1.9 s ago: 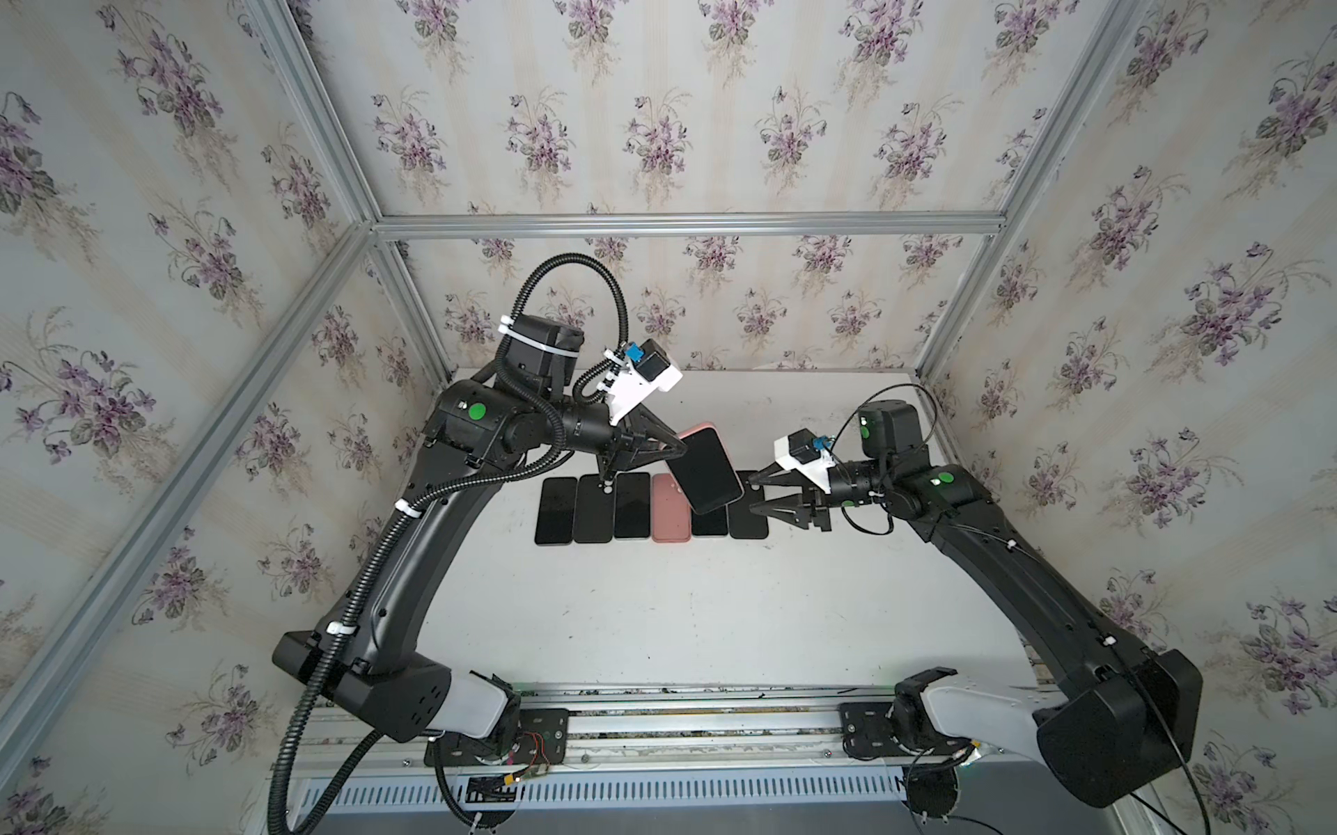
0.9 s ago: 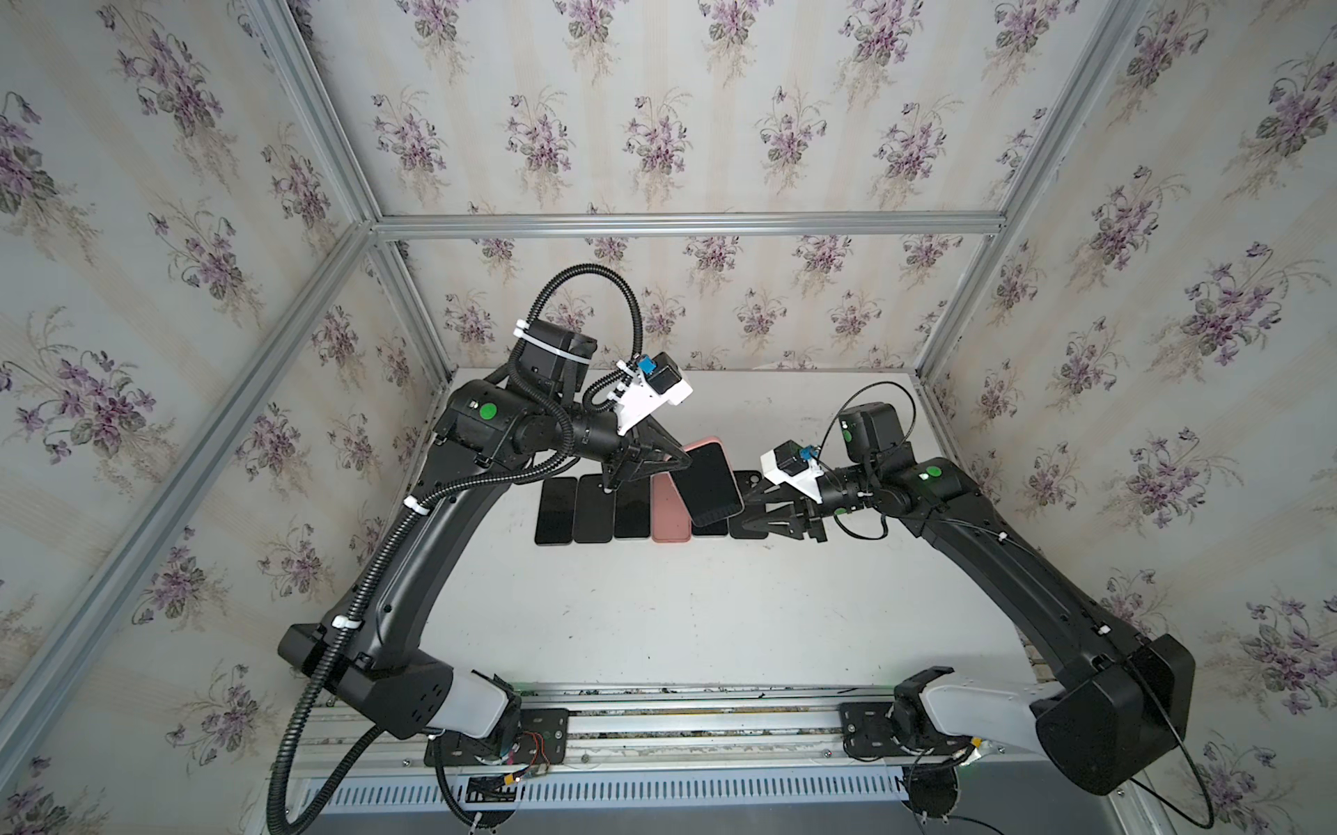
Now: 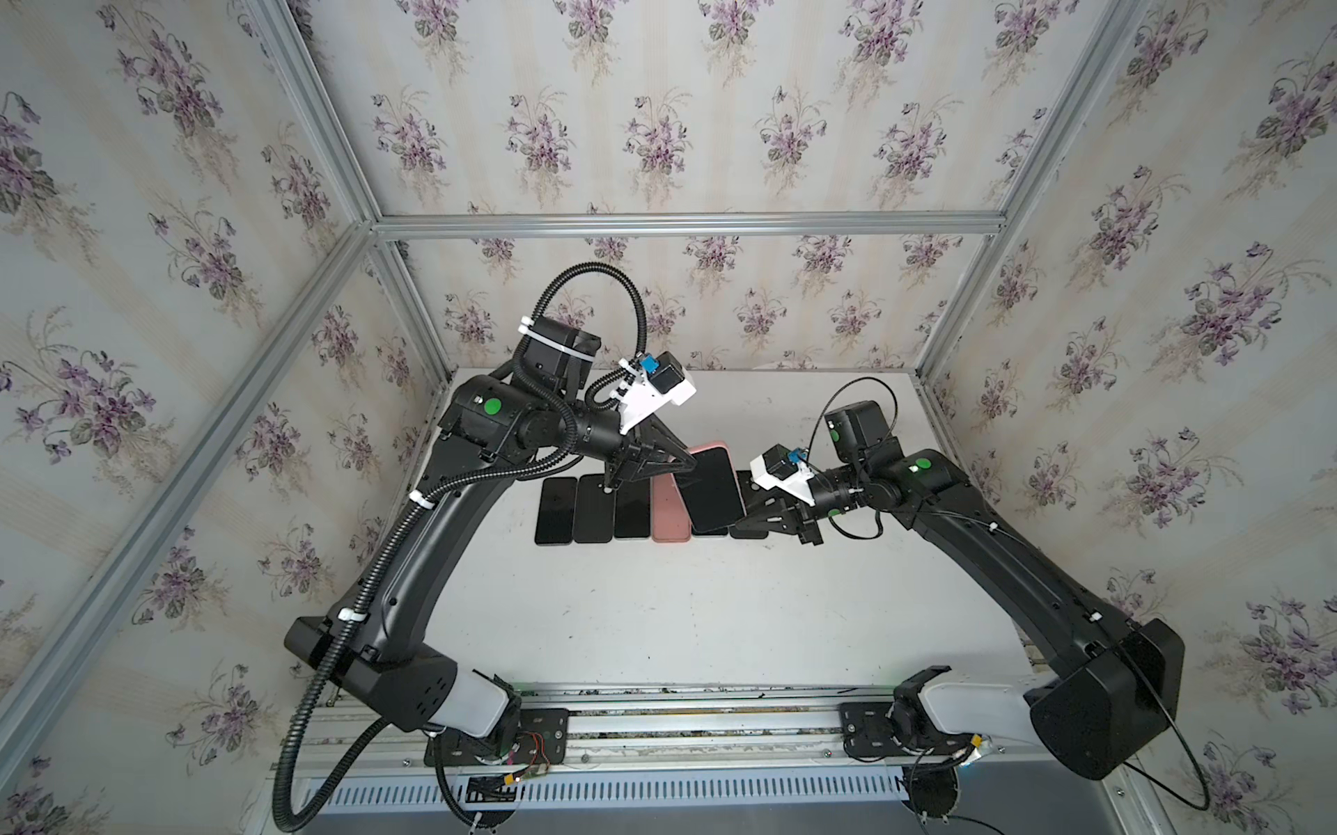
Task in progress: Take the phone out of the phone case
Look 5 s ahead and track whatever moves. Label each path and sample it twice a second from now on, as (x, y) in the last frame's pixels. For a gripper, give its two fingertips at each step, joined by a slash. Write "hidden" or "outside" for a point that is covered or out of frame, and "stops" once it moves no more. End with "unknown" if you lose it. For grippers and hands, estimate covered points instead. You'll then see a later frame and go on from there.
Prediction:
black smartphone: (710, 488) (719, 484) (723, 478) (723, 472) (712, 438) (718, 430) (723, 429) (727, 430) (725, 435) (729, 452) (746, 472)
pink phone case: (710, 486) (719, 482) (723, 476) (723, 472) (712, 438) (718, 430) (723, 429) (727, 430) (725, 435) (729, 453) (746, 475)
robot's left gripper: (693, 457)/(694, 462) (722, 440)/(722, 444) (742, 432)/(742, 435) (737, 422)/(737, 423) (712, 387)/(713, 386) (716, 378)/(717, 376) (722, 380)/(722, 379) (725, 381)/(725, 380) (726, 386)/(727, 384) (726, 404)/(729, 399) (724, 419)/(745, 403)
robot's right gripper: (737, 524)/(736, 518) (735, 532)/(734, 526) (728, 524)/(727, 517) (732, 518)/(732, 508) (744, 510)/(754, 488) (738, 488)/(744, 472) (736, 489)/(741, 472) (738, 484)/(742, 472) (741, 475)/(741, 473) (741, 490)/(742, 489) (761, 504)/(762, 505)

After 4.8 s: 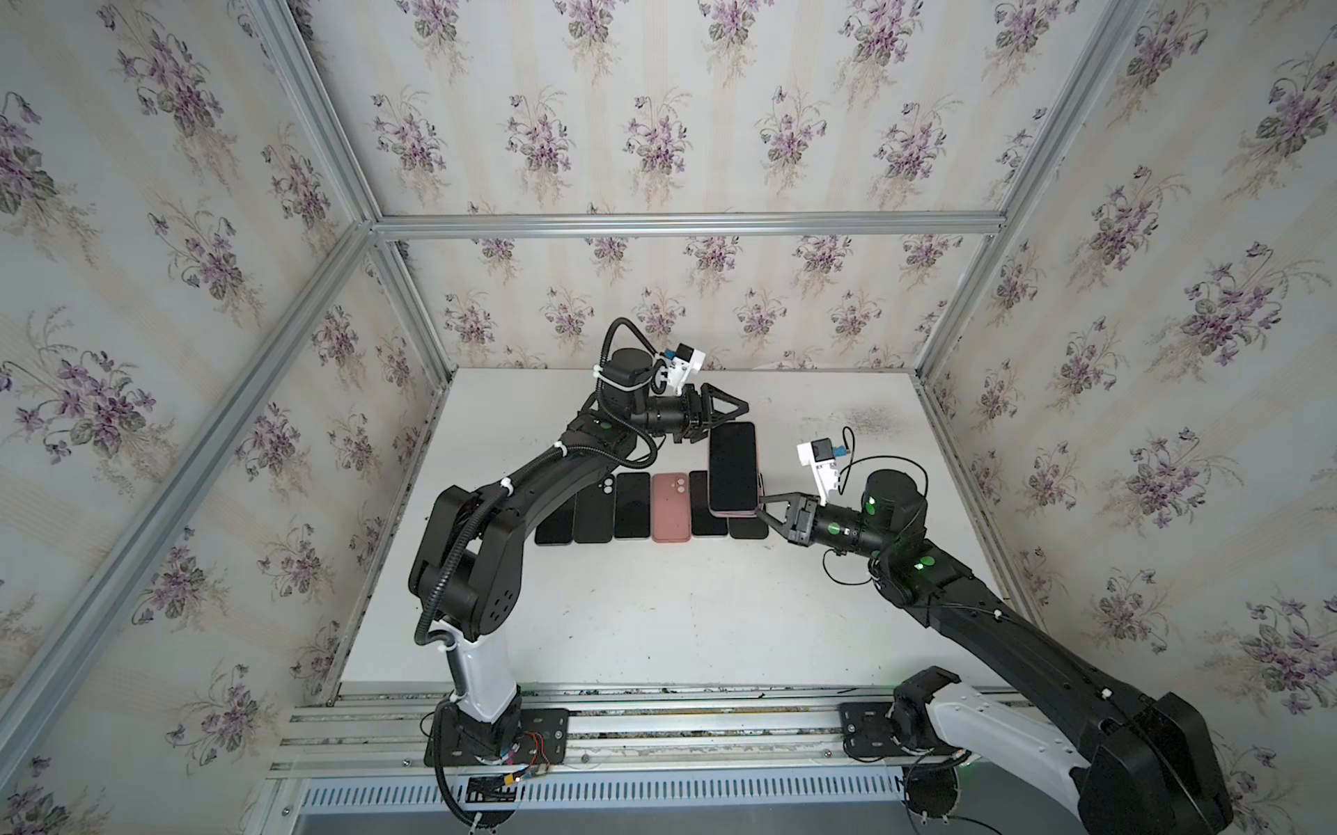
black smartphone: (733, 468) (753, 474) (754, 475) (754, 476) hidden hidden hidden (798, 505) stops
pink phone case: (733, 470) (753, 478) (755, 478) (758, 478) (763, 478) (773, 478) (820, 476) (851, 488) (853, 504) stops
robot's left gripper: (734, 419)/(746, 407) (724, 410)/(759, 408) (747, 467)/(778, 502) (748, 470)/(768, 498) (751, 483)/(757, 491) (751, 467)/(754, 471) (770, 463)/(774, 467) (799, 485)/(801, 489) (800, 507)/(801, 511) (803, 515)/(808, 524) (802, 494)/(828, 529)
robot's right gripper: (749, 503)/(750, 503) (769, 506)/(770, 507) (767, 500)/(768, 501) (767, 499)/(768, 501) (765, 499)/(766, 500) (770, 497)/(772, 499) (835, 497)/(837, 499) (861, 509)/(863, 511) (860, 527)/(862, 529) stops

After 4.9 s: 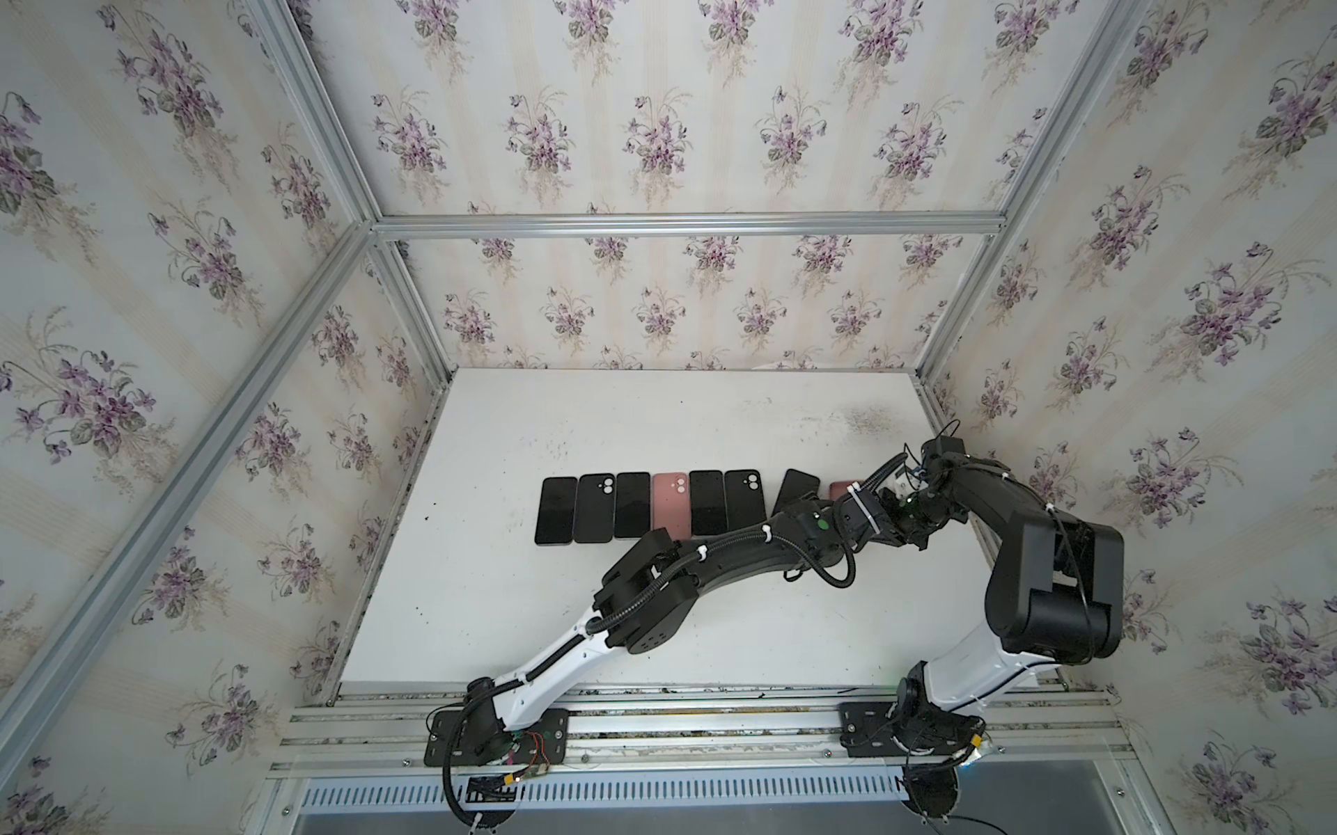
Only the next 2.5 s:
pink phone case: (848, 511) (840, 509) (826, 501) stops
robot's left gripper: (802, 505)/(821, 534) (740, 436)/(787, 467) (638, 449)/(692, 467) (589, 460)/(646, 469) (511, 471)/(571, 462) (449, 526)/(503, 506)
robot's right gripper: (863, 535)/(865, 537) (854, 535)/(856, 537) (838, 527)/(841, 528) (828, 524)/(847, 531) (838, 489)/(885, 497) (843, 507)/(892, 511)

